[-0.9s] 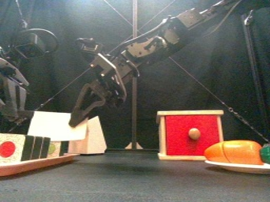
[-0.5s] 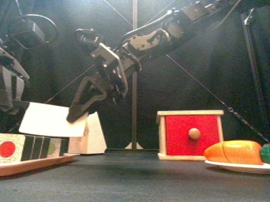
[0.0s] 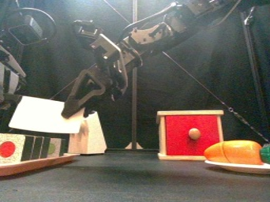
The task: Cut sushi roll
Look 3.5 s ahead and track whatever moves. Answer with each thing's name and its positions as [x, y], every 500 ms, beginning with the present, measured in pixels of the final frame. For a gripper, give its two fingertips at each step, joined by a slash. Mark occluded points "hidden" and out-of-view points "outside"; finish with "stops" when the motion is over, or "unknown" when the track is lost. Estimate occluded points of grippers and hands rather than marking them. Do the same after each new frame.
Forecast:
toy cleaver with white blade and black handle: [43, 114] [41, 113] [41, 115] [40, 116] [40, 118] [40, 124] [39, 130] [40, 139]
left gripper: [0, 104]/[6, 108] [0, 105]/[4, 109] [0, 109]/[3, 113] [0, 110]/[2, 114] [0, 113]/[1, 117] [0, 118]/[1, 122] [0, 122]/[0, 126] [0, 130]/[2, 133]
right gripper: [64, 117]/[67, 116] [62, 116]/[65, 115] [62, 116]/[65, 115] [61, 117]/[64, 115] [60, 119]/[63, 117] [60, 126]/[63, 124] [58, 131]/[61, 129] [57, 140]/[60, 137]

